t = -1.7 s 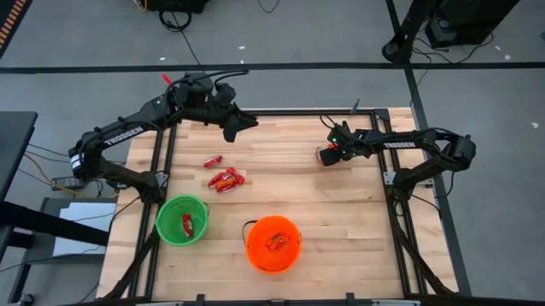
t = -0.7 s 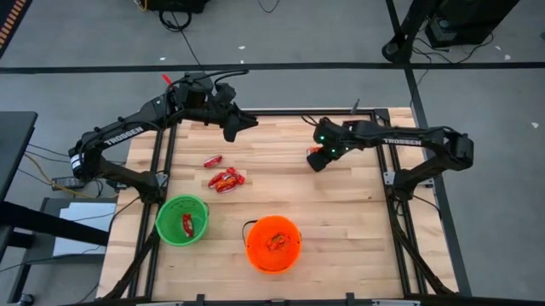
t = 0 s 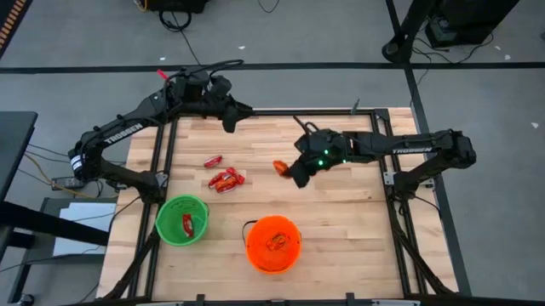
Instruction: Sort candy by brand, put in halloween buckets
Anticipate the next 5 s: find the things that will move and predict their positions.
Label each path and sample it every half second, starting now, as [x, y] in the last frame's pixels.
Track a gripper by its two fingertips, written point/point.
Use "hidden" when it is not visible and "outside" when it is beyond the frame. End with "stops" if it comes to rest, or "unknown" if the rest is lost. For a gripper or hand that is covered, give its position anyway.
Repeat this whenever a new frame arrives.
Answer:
orange wrapped candy: [282, 168] [275, 200] [268, 231] [265, 254] [272, 243] [280, 252] [284, 255] stops
robot's left gripper: [252, 109]/[254, 112] [252, 111]/[255, 114] [253, 115]/[255, 118] [253, 118]/[255, 122] [254, 119]/[254, 122] [254, 119]/[255, 122] [254, 122]/[254, 126] [250, 125]/[252, 130] [287, 135]/[288, 140] [307, 143]/[305, 150] [320, 153]/[317, 160]
robot's right gripper: [283, 176]/[284, 175] [290, 217]/[290, 216] [293, 240]/[293, 240] [265, 264]/[265, 264] [274, 250]/[275, 249] [274, 251]/[278, 248] [279, 201]/[285, 195] [315, 135]/[324, 128] [339, 102]/[347, 96] [339, 111]/[345, 104] [338, 114]/[343, 107]

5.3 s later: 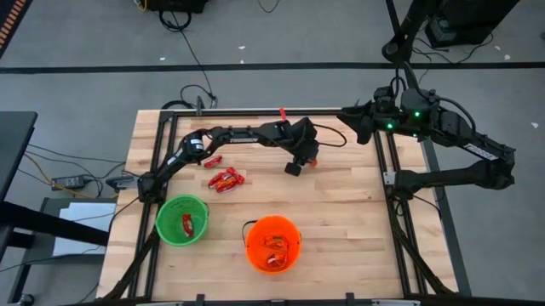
robot's left gripper: [314, 156]/[312, 162] [317, 151]/[313, 162] [312, 149]/[307, 162] [312, 152]/[306, 164] [317, 145]/[313, 157] [317, 143]/[314, 156] [317, 154]/[317, 155] [306, 176]/[306, 176] [320, 160]/[318, 166] [314, 154]/[309, 167] [314, 153]/[311, 164]

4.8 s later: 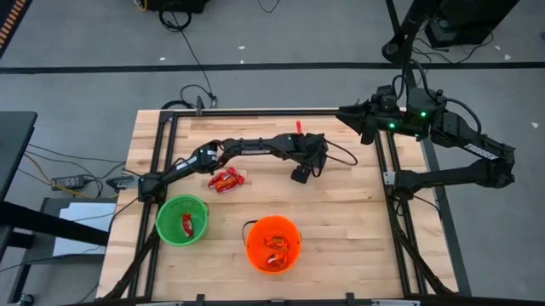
orange and silver wrapped candy: hidden hidden hidden [308, 159] [281, 188] [267, 217] [258, 240] [267, 241] [274, 244] stops
robot's left gripper: [315, 154]/[310, 167] [311, 157]/[310, 163] [308, 157]/[307, 159] [309, 160]/[309, 161] [284, 194]/[283, 194] [261, 237]/[260, 237] [258, 245]/[257, 246] [267, 240]/[266, 242] [270, 232]/[263, 241] [250, 188]/[245, 198] [213, 109]/[218, 120]
robot's right gripper: [336, 115]/[339, 109] [336, 115]/[339, 109] [336, 114]/[339, 108] [337, 110]/[340, 104] [334, 110]/[338, 104] [330, 112]/[334, 106] [325, 116]/[330, 111] [325, 116]/[330, 111] [325, 116]/[330, 111] [319, 116]/[326, 109] [264, 142]/[268, 134]

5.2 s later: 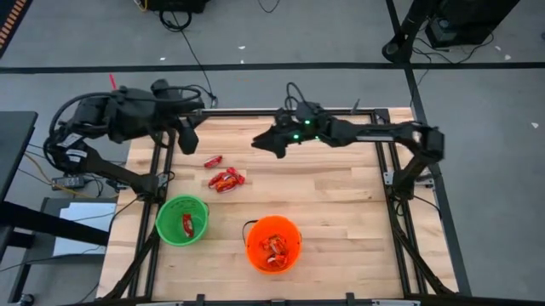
robot's left gripper: [204, 104]/[209, 114] [202, 112]/[207, 122] [202, 114]/[207, 124] [203, 118]/[208, 128] stops
robot's right gripper: [251, 145]/[253, 140] [249, 154]/[252, 149] [240, 165]/[243, 158] [220, 172]/[222, 166] [223, 173]/[226, 168] [228, 175]/[232, 166] [233, 178]/[236, 169] [236, 178]/[239, 171] [239, 179]/[240, 177] [237, 178]/[237, 178] [225, 168]/[225, 168]

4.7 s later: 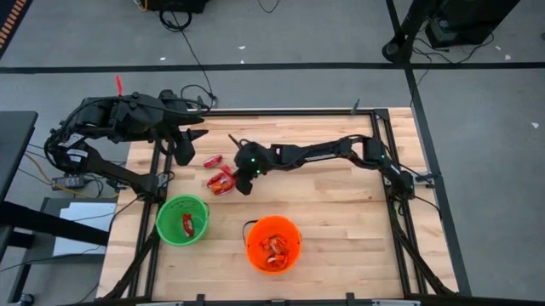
red wrapped candy bar: [229, 173] [235, 177] [242, 182] [226, 169] [214, 162] [213, 170] [207, 172] [202, 168] [203, 169] stops
robot's left gripper: [204, 121]/[208, 131] [203, 120]/[207, 131] [199, 119]/[202, 129] [196, 120]/[199, 131] [171, 108]/[174, 118] [178, 108]/[181, 119] [182, 147]/[184, 156] [195, 164]/[195, 173] [198, 160]/[197, 169] [199, 161]/[198, 166] [200, 160]/[200, 160]
robot's right gripper: [233, 176]/[233, 175] [230, 164]/[230, 164] [245, 179]/[245, 179] [235, 177]/[235, 177] [219, 162]/[219, 162] [220, 179]/[220, 179] [212, 174]/[212, 174] stops

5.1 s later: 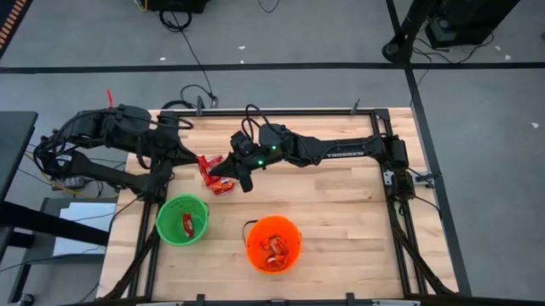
red wrapped candy bar: [205, 171] [194, 180] [180, 189] [172, 201] [180, 214] [197, 224] stops
robot's left gripper: [201, 160]/[201, 160] [193, 158]/[193, 158] [173, 179]/[173, 179] [171, 194]/[171, 194] [175, 198]/[175, 202] [186, 168]/[188, 177] [201, 165]/[204, 174] [208, 152]/[211, 161] [211, 159]/[216, 169] [211, 155]/[217, 171] [213, 152]/[219, 166]
robot's right gripper: [210, 172]/[210, 172] [210, 174]/[210, 171] [212, 166]/[212, 160] [212, 162]/[212, 155] [212, 163]/[211, 157] [213, 165]/[212, 159] [254, 130]/[247, 119] [300, 118]/[295, 105] [320, 116]/[314, 101] [330, 101]/[325, 87] [329, 98]/[325, 85]

